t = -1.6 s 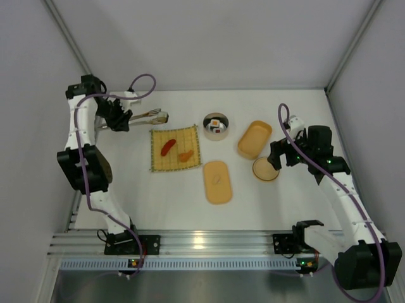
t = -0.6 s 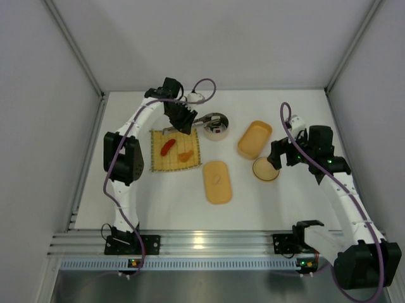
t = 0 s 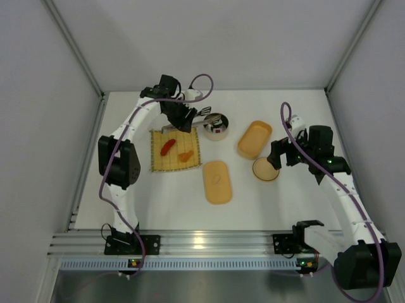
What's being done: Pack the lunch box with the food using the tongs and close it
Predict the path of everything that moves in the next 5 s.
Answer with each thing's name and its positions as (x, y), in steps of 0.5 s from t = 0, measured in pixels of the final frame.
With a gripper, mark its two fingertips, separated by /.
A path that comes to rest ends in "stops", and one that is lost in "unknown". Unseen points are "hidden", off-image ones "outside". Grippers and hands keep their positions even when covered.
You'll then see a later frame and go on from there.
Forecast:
metal tongs: (194, 121) (168, 140) (145, 156) (146, 155) (148, 156) (158, 152) (190, 140) (219, 141) (238, 143) (236, 138) (208, 131)
red sausage: (168, 147) (168, 147) (168, 147) (168, 147) (168, 147) (179, 140) (214, 125) (239, 128) (255, 131) (257, 135) (257, 138)
robot's left gripper: (184, 126)/(191, 132) (154, 140)/(162, 146) (136, 162)/(145, 166) (138, 160)/(146, 164) (141, 163)/(147, 166) (145, 160)/(150, 162) (182, 147)/(187, 150) (224, 155)/(229, 157) (233, 151)/(238, 153) (233, 147)/(241, 151) (200, 128)/(205, 131)
robot's right gripper: (268, 158)/(287, 149) (268, 158)/(287, 149) (268, 158)/(287, 149) (269, 158)/(288, 149) (269, 158)/(288, 149) (269, 158)/(288, 149) (271, 157)/(290, 149) (282, 151)/(304, 148) stops

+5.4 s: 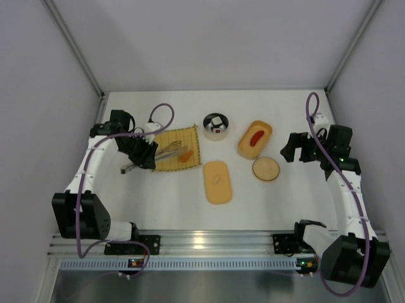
metal tongs: (158, 157) (158, 159) (159, 160) (166, 159) (186, 153) (205, 146) (221, 143) (224, 142) (228, 146) (229, 145) (229, 140)
orange fried chicken piece: (185, 156) (185, 155) (185, 155) (193, 153) (213, 148) (233, 143) (247, 142) (249, 141) (252, 147) (250, 146) (248, 143)
robot's left gripper: (150, 163)/(156, 167) (150, 170)/(155, 177) (149, 163)/(155, 170) (151, 165)/(157, 171) (154, 159)/(157, 163) (194, 150)/(197, 154) (213, 146)/(216, 150) (215, 145)/(218, 149) (218, 149)/(220, 153) (219, 149)/(222, 153) (220, 144)/(224, 150)

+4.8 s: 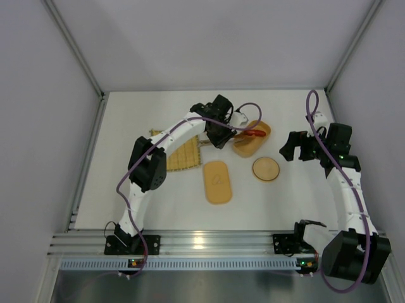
metal tongs: (228, 140) (231, 140) (215, 128) (159, 126) (128, 141) (131, 153) (133, 150) (134, 151) (135, 155) (137, 158) (137, 158)
robot's left gripper: (219, 143)/(222, 148) (223, 144)/(227, 151) (219, 131)/(223, 136) (155, 130)/(157, 130) (127, 150)/(130, 149) (130, 165)/(137, 164) (128, 164)/(139, 163) (129, 160)/(138, 160) (131, 170)/(142, 169) (128, 167)/(145, 166) (124, 142)/(141, 147)

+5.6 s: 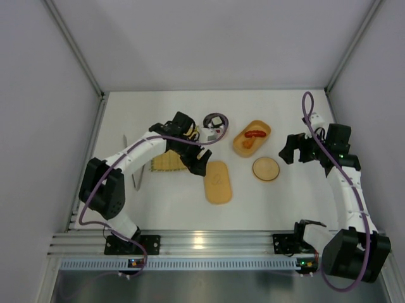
round tan lid: (266, 169) (266, 169) (266, 169) (266, 168) (269, 160) (263, 155) (242, 171) (237, 184) (236, 187) (233, 178) (228, 165)
robot's left gripper: (197, 163)/(205, 174) (209, 152)/(219, 162) (200, 145)/(212, 154) (195, 146)/(207, 155) (192, 145)/(205, 155) (191, 142)/(201, 159) (217, 154)/(209, 178) (233, 177)/(218, 188) (233, 184)/(230, 186) (234, 174)/(232, 178) (216, 154)/(217, 157)
robot's right gripper: (280, 153)/(299, 148) (282, 163)/(293, 162) (280, 166)/(289, 165) (276, 167)/(280, 166) (279, 163)/(280, 163) (278, 143)/(278, 143) (247, 163)/(247, 163) (240, 176)/(240, 176) (238, 180)/(239, 178) (253, 152)/(260, 144) (261, 159)/(269, 150)

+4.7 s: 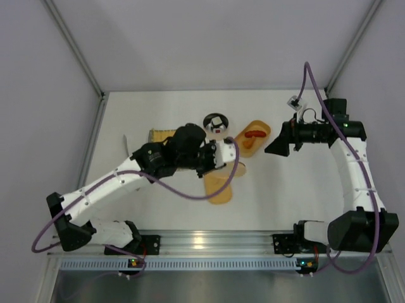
round tan lid: (230, 169) (227, 162) (224, 155) (223, 150) (221, 141) (218, 127) (216, 119) stops
robot's left gripper: (221, 163)/(222, 167) (217, 151)/(219, 153) (215, 151)/(217, 151) (214, 147)/(215, 147) (196, 133)/(206, 130) (175, 117)/(187, 113) (175, 119)/(187, 115) stops
robot's right gripper: (265, 150)/(274, 141) (248, 158)/(256, 149) (236, 146)/(242, 142) (235, 141)/(235, 141) (233, 134)/(234, 134) (228, 118)/(229, 118) (228, 111)/(228, 111) (228, 115)/(228, 115) (227, 116)/(228, 116) (227, 119)/(228, 119) (225, 119)/(229, 120)

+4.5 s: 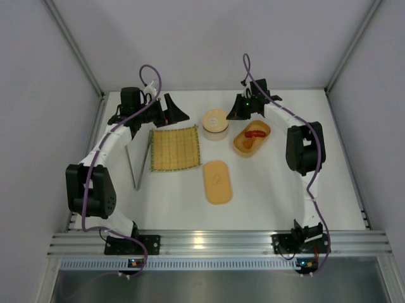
robot's left gripper: (177, 121)/(189, 117) (175, 121)/(188, 118) (176, 111)/(190, 112) (211, 109)/(219, 113) (211, 117)/(218, 120) (212, 121)/(219, 124) (213, 122)/(222, 127) (211, 125)/(220, 130) (214, 116)/(223, 121) (217, 122)/(224, 126) (216, 124)/(226, 130)
robot's right gripper: (227, 119)/(228, 119) (225, 119)/(230, 120) (219, 118)/(233, 121) (246, 100)/(260, 103) (252, 112)/(265, 115) (251, 112)/(265, 115) (251, 114)/(265, 117) (251, 116)/(264, 119) (251, 117)/(264, 120) stops

